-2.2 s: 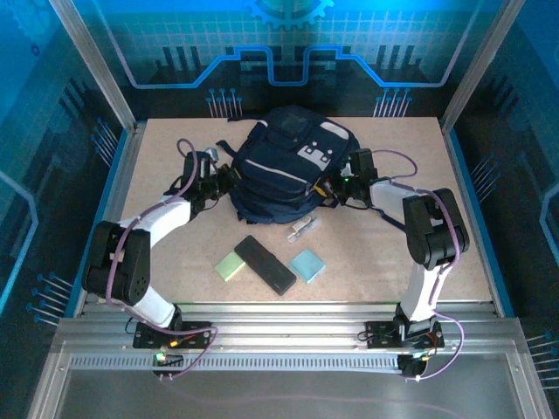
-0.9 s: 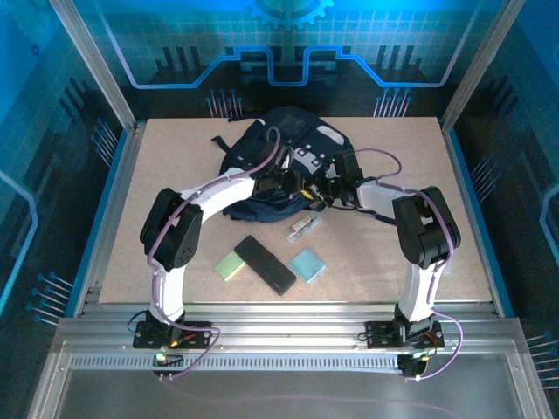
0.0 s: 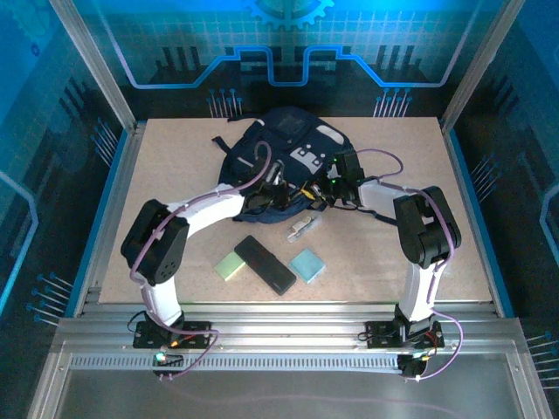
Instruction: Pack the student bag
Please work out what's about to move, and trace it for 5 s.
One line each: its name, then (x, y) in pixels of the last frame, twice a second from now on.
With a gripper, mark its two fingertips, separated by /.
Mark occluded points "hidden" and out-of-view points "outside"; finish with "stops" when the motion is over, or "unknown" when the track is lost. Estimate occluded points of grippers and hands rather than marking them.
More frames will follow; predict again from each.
navy blue backpack: (284, 164) (286, 164) (287, 164) (292, 166) (295, 165) (295, 165) (298, 166) (308, 168) stops
left gripper: (290, 196)/(287, 201) (245, 186)/(244, 190) (245, 182)/(244, 186) (270, 189)/(268, 194) (283, 185)/(280, 192) (275, 185)/(273, 190) (249, 172)/(247, 177) (245, 160)/(242, 166) (262, 171)/(257, 182) (275, 179)/(269, 192) (282, 183)/(277, 193)
right gripper: (301, 189)/(304, 192) (306, 188)/(308, 191) (313, 180)/(317, 185) (330, 168)/(340, 179) (319, 185)/(332, 200) (312, 199)/(317, 204) (324, 194)/(328, 199) (346, 188)/(350, 194) (332, 186)/(341, 198) (325, 185)/(335, 198) (326, 184)/(332, 192)

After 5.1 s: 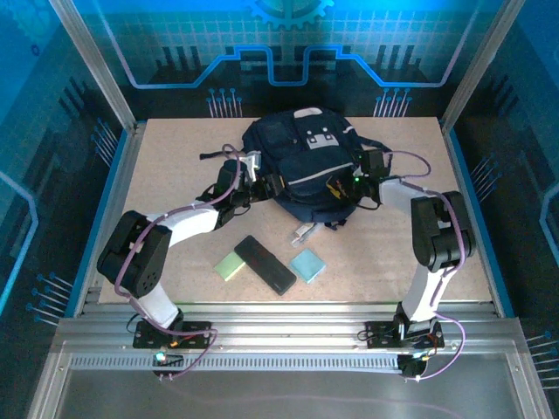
navy blue backpack: (307, 164) (308, 164) (309, 163) (309, 163) (310, 162) (314, 161) stops
left gripper: (284, 183)/(279, 193) (293, 189)/(288, 198) (302, 194)/(297, 203) (307, 196)/(302, 203) (307, 191)/(304, 197) (316, 182)/(313, 189) (315, 181)/(312, 188) (314, 179)/(311, 186) (314, 177)/(312, 184) (323, 182)/(320, 189) (319, 178)/(315, 185)
right gripper: (327, 184)/(332, 191) (328, 172)/(333, 178) (329, 161)/(333, 166) (331, 153)/(334, 157) (331, 154)/(338, 161) (329, 169)/(348, 189) (321, 170)/(333, 183) (321, 162)/(329, 171) (324, 156)/(329, 162) stops

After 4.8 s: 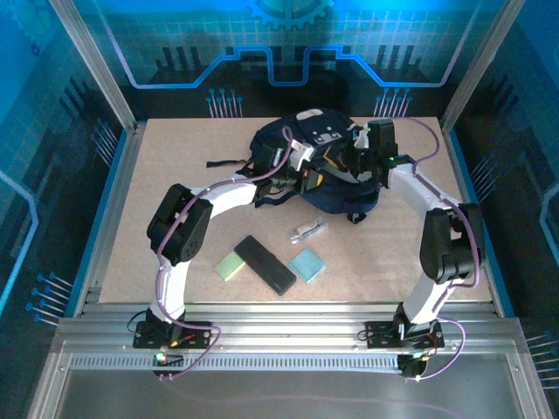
black pencil case: (266, 264) (266, 264) (266, 264) (266, 264) (266, 264) (266, 264) (267, 262) (268, 261) (303, 213) (376, 192) (383, 195)
left gripper: (322, 178)/(319, 184) (314, 179)/(310, 185) (285, 168)/(283, 175) (262, 179)/(256, 192) (235, 178)/(222, 200) (217, 176)/(199, 203) (216, 177)/(198, 204) (215, 177)/(197, 205) (246, 174)/(238, 189) (320, 188)/(310, 203) (327, 183)/(320, 195)
right gripper: (324, 156)/(329, 162) (324, 156)/(329, 162) (322, 158)/(328, 163) (313, 177)/(331, 189) (283, 224)/(300, 239) (261, 258)/(276, 270) (258, 262)/(275, 263) (254, 266)/(274, 256) (292, 208)/(305, 215) (366, 185)/(377, 198) (374, 187)/(386, 202)

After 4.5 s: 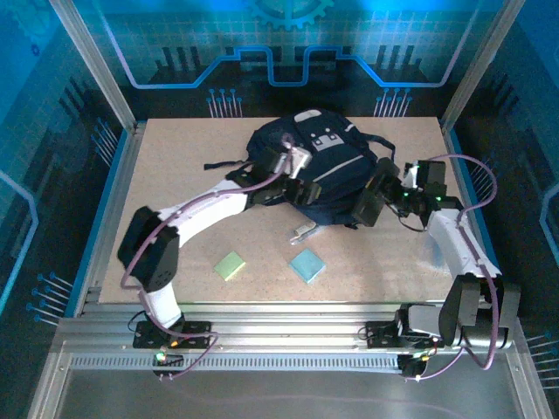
navy blue backpack: (314, 165) (314, 164) (314, 164) (311, 166) (306, 168) (303, 164) (301, 161) (300, 164) (295, 165) stops
black pencil case: (376, 192) (383, 195) (389, 197) (378, 189) (340, 172) (320, 163) hidden hidden hidden hidden hidden
small clear packet with white item: (307, 231) (305, 232) (304, 232) (296, 234) stops
left gripper: (320, 188)/(310, 203) (327, 183)/(320, 195) (334, 179)/(329, 187) (324, 155)/(321, 162) (318, 143)/(315, 151) (315, 132)/(313, 140) (313, 122)/(311, 130) (317, 134)/(314, 143) (325, 151)/(319, 162) (328, 155)/(322, 167) (326, 149)/(320, 162)
right gripper: (366, 185)/(377, 198) (374, 187)/(386, 202) (383, 189)/(396, 206) (372, 182)/(385, 197) (336, 166)/(348, 183) (316, 156)/(322, 171) (312, 147)/(317, 166) (338, 151)/(345, 176) (378, 176)/(394, 194) (407, 205)/(427, 225) (420, 220)/(442, 246)

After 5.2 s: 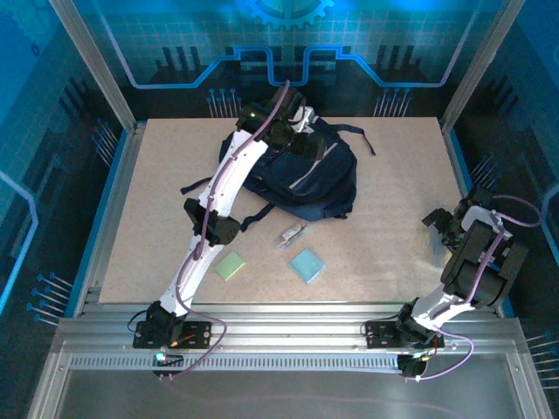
long transparent ruler pouch: (438, 238) (432, 233) (426, 227) (419, 222) (413, 221) (406, 220) (405, 215) (404, 210) (401, 196) (393, 195) (385, 189)
left gripper: (325, 146)/(318, 160) (310, 134)/(301, 152) (294, 123)/(285, 143) (279, 111)/(268, 135) (267, 137)/(260, 159) (255, 163)/(252, 183) (269, 173)/(264, 192) (283, 182)/(277, 200) (318, 182)/(310, 198) (332, 184)/(323, 195) (316, 174)/(312, 182)
right gripper: (424, 222)/(446, 249) (413, 219)/(438, 245) (401, 215)/(429, 241) (390, 212)/(421, 237) (387, 214)/(420, 235) (383, 216)/(418, 232) (387, 212)/(413, 225) (390, 209)/(407, 218) (391, 202)/(403, 209) (386, 202)/(396, 208) (382, 195)/(390, 202)

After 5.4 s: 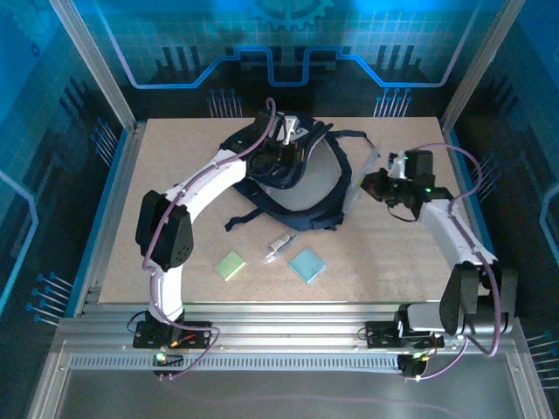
navy blue backpack: (290, 170) (292, 172) (293, 174) (295, 175) (296, 172) (298, 169) (299, 165) stops
long transparent ruler pouch: (362, 180) (344, 179) (327, 178) (313, 177) hidden hidden hidden hidden hidden hidden hidden
left gripper: (303, 152)/(300, 161) (309, 148)/(306, 159) (316, 143)/(312, 157) (315, 141)/(311, 156) (287, 147)/(284, 158) (259, 153)/(256, 160) (250, 170)/(248, 175) (253, 187)/(251, 192) (255, 189)/(253, 194) stops
right gripper: (362, 184)/(369, 191) (349, 177)/(357, 186) (335, 170)/(344, 180) (321, 168)/(330, 178) (302, 184)/(310, 193) (284, 200)/(289, 208) (295, 199)/(299, 205) (300, 190)/(305, 198) (271, 191)/(276, 199) (271, 193)/(276, 199) (280, 195)/(285, 201)

